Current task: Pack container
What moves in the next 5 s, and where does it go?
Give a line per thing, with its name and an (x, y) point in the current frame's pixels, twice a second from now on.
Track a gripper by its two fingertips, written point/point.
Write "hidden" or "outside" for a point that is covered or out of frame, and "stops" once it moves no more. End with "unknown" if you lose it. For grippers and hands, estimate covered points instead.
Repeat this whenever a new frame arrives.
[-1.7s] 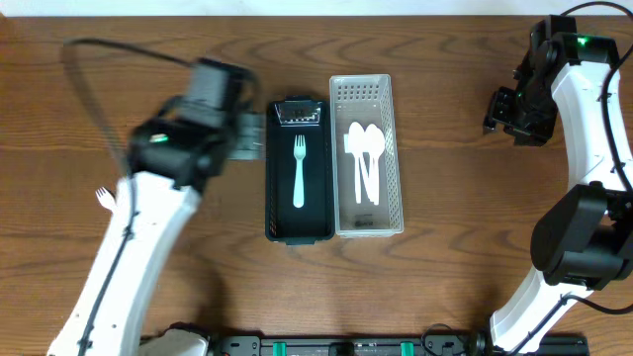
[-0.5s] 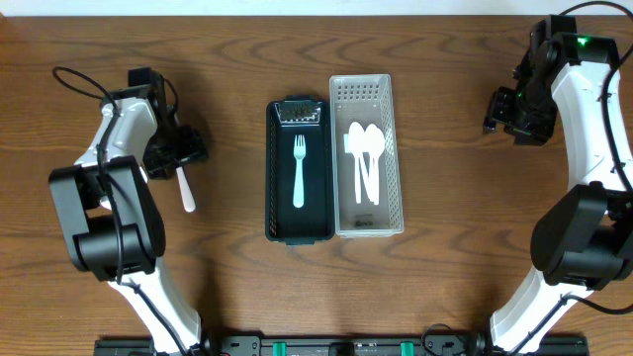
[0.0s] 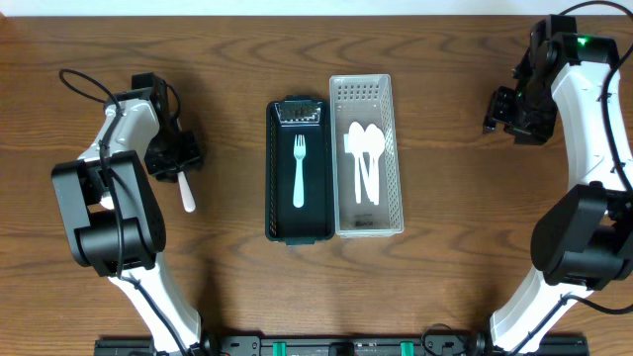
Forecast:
white plastic spoon: (181, 178) (181, 178) (181, 178) (179, 181) (181, 180) (261, 147) (295, 170) (301, 174) stops
robot's left gripper: (180, 175)/(199, 169) (182, 178)/(192, 175) (180, 179)/(189, 177) (182, 180)/(183, 180) (183, 175)/(184, 174) (269, 141)/(270, 142) (297, 166)/(297, 166) (289, 167)/(302, 170) (176, 122)/(222, 123) (96, 167)/(134, 149) (124, 184)/(156, 168)

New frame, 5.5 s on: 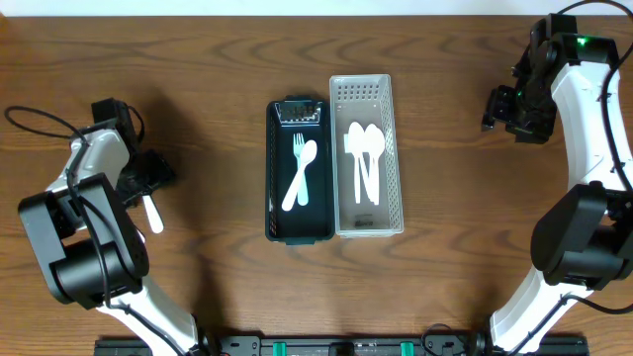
white plastic fork: (146, 198) (146, 198) (146, 198) (146, 198) (147, 201) (147, 205) (182, 154) hidden hidden (260, 137) (260, 137)
robot's left gripper: (139, 199)/(168, 183) (139, 198)/(166, 184) (136, 201)/(163, 187) (144, 196)/(157, 188) (147, 193)/(148, 193) (146, 198)/(147, 197) (187, 136)/(188, 136) (309, 145)/(310, 145) (297, 142)/(297, 142) (216, 112)/(243, 110) (211, 67)/(239, 66)

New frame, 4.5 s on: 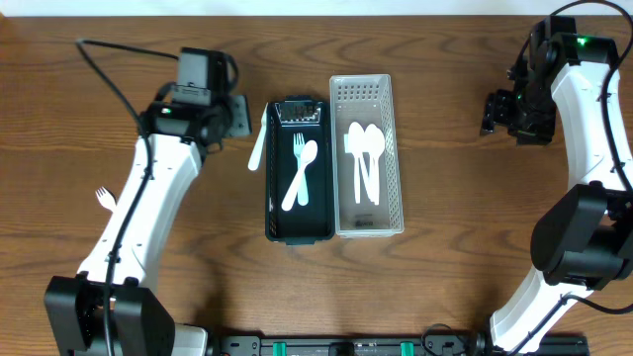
white plastic fork: (260, 137) (260, 137) (260, 137) (260, 137) (260, 137) (260, 137) (260, 137) (255, 137) (246, 136) (239, 137) (237, 137)
robot's left gripper: (216, 112)/(243, 110) (211, 67)/(239, 66) (217, 105)/(247, 105) (224, 111)/(253, 113) (238, 120)/(266, 124) (239, 127)/(267, 131) (239, 132)/(266, 137) (230, 133)/(258, 139) (232, 134)/(251, 138) (238, 136)/(243, 137) (240, 136)/(241, 136)

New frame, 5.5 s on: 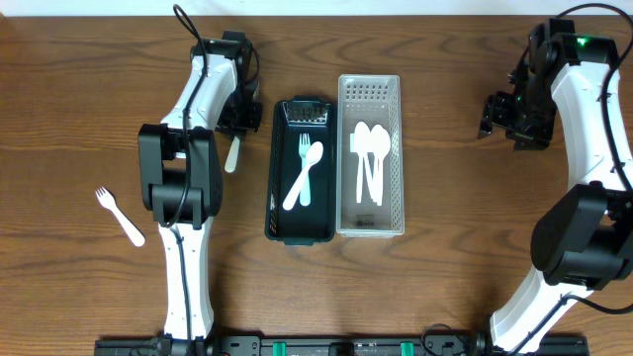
white plastic fork: (237, 137) (241, 118) (288, 119) (294, 143) (287, 162) (282, 162) stops
robot's left gripper: (240, 138)/(240, 138) (235, 114)/(236, 114) (307, 109)/(308, 109) (298, 138)/(299, 138) (286, 147)/(305, 153) (264, 119)/(291, 127) (80, 151)/(118, 136) (68, 203)/(97, 180) (92, 212)/(122, 190) (99, 214)/(128, 192) (91, 213)/(119, 191)

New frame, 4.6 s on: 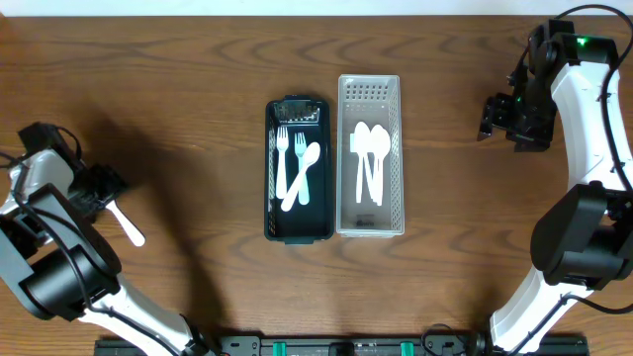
white plastic fork: (120, 216) (120, 216) (120, 216) (120, 216) (120, 216) (123, 215) (130, 211) (186, 161) (251, 147) (303, 169) (315, 194)
robot's left gripper: (95, 214)/(123, 192) (92, 212)/(117, 192) (99, 205)/(124, 187) (105, 202)/(120, 192) (109, 200)/(117, 194) (112, 198)/(115, 195) (118, 195)/(121, 193) (164, 138)/(166, 137) (274, 96)/(276, 96) (308, 145)/(309, 145) (278, 135)/(314, 144)

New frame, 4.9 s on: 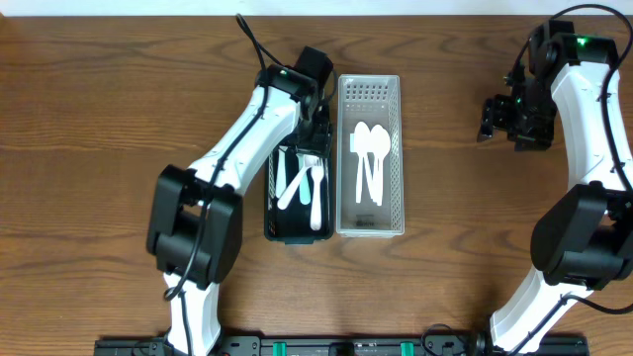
robot's left gripper: (285, 143)/(319, 150) (170, 90)/(227, 88) (121, 119)/(177, 107) (128, 193)/(189, 183) (133, 229)/(192, 218) (133, 229)/(192, 218) (133, 229)/(192, 218) (133, 229)/(192, 218) (133, 229)/(192, 218) (133, 229)/(192, 218) (121, 250)/(183, 238)
robot's right gripper: (479, 138)/(514, 146) (429, 76)/(475, 77) (437, 54)/(489, 53) (460, 161)/(516, 165) (466, 211)/(520, 219) (466, 224)/(520, 232) (487, 217)/(544, 227) (460, 198)/(514, 199) stops

